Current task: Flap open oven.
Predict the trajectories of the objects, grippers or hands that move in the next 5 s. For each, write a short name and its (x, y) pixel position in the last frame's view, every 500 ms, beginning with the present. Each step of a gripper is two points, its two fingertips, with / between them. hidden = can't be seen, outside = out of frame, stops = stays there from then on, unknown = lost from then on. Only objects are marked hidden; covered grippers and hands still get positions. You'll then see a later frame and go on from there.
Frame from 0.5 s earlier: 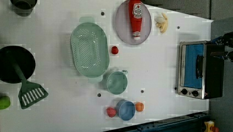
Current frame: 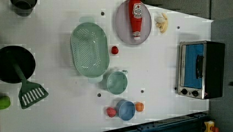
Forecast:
blue oven door with black handle: (193, 66) (193, 66) (193, 66) (193, 66) (193, 66) (193, 66) (193, 66) (192, 66) (189, 66) (183, 66) (177, 65)
robot gripper: outside outside (223, 85)/(223, 82) (219, 77)/(220, 75) (214, 70)/(215, 69) (205, 68)/(206, 67) (199, 68)/(200, 67) (194, 67)/(196, 66) (187, 65)/(189, 64) (177, 65)/(180, 65) (168, 66)/(170, 66)

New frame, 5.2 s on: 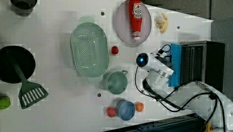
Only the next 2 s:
robot gripper: (164, 66)/(166, 67) (165, 63)/(168, 64) (170, 61)/(172, 61) (182, 60)/(184, 59) (195, 60)/(195, 57)

